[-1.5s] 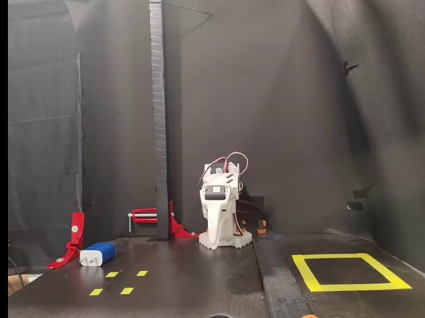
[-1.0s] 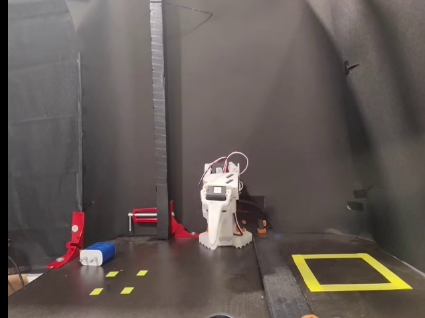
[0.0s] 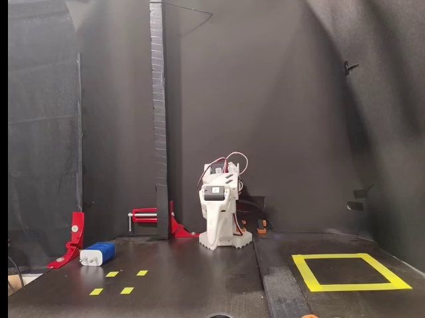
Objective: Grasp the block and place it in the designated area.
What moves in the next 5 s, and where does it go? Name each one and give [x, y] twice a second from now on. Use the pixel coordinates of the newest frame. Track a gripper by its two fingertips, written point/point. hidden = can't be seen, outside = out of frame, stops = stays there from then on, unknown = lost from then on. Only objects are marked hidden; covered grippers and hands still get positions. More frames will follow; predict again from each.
gripper: [214, 252]/[214, 252] [214, 252]/[214, 252] [214, 252]/[214, 252] [207, 236]/[207, 236] [201, 173]/[201, 173] [162, 186]/[162, 186] [115, 184]/[115, 184] [109, 178]/[109, 178] [93, 179]/[93, 179] [84, 197]/[84, 197] [91, 207]/[91, 207]

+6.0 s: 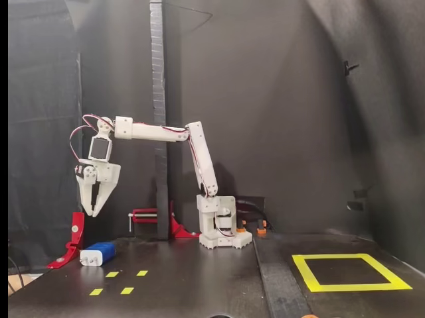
gripper: [91, 215]/[91, 215] [89, 216]/[89, 216] [86, 218]/[86, 218] [83, 219]/[103, 223] [82, 216]/[120, 225] [79, 224]/[116, 233] [83, 246]/[118, 256] [89, 257]/[126, 266] [86, 263]/[109, 269] stops

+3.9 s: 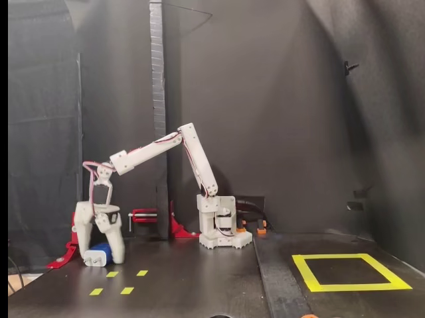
blue and white charger block: [100, 255] [99, 255] [98, 254] [103, 246] [107, 226] [110, 214] [128, 217] [157, 223] [200, 229] [270, 225] [319, 218]
gripper: [87, 262]/[116, 270] [87, 264]/[107, 269] [88, 264]/[107, 269] [93, 253]/[112, 256] [94, 232]/[114, 235] [98, 217]/[118, 220] [101, 222]/[122, 225] [127, 232]/[153, 235] [186, 239]/[216, 240] [254, 236]/[287, 236] [304, 227]/[335, 226]

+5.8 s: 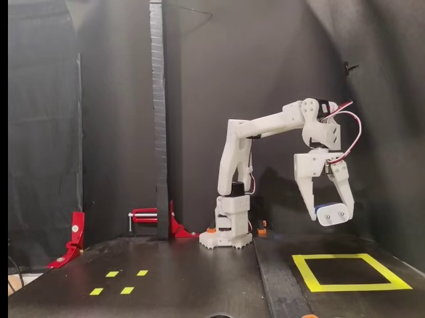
blue and white charger block: [331, 214] [335, 237] [339, 261] stops
gripper: [316, 221]/[345, 221] [322, 246]/[349, 248] [324, 267]/[351, 270] [324, 268]/[351, 271] [324, 267]/[367, 271] [323, 266]/[373, 271] [321, 264]/[371, 269] [312, 221]/[363, 220] [308, 210]/[360, 207] [309, 214]/[327, 213] [310, 213]/[310, 213]

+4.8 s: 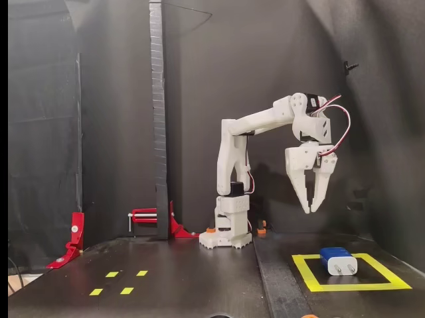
gripper: [310, 213]/[310, 213] [307, 214]/[307, 214] [311, 214]/[311, 214] [307, 215]/[307, 215] [246, 225]/[246, 225] [197, 223]/[197, 223] [205, 201]/[205, 201] [212, 203]/[212, 203] [215, 234]/[215, 234] [218, 251]/[218, 251] [218, 251]/[218, 251]

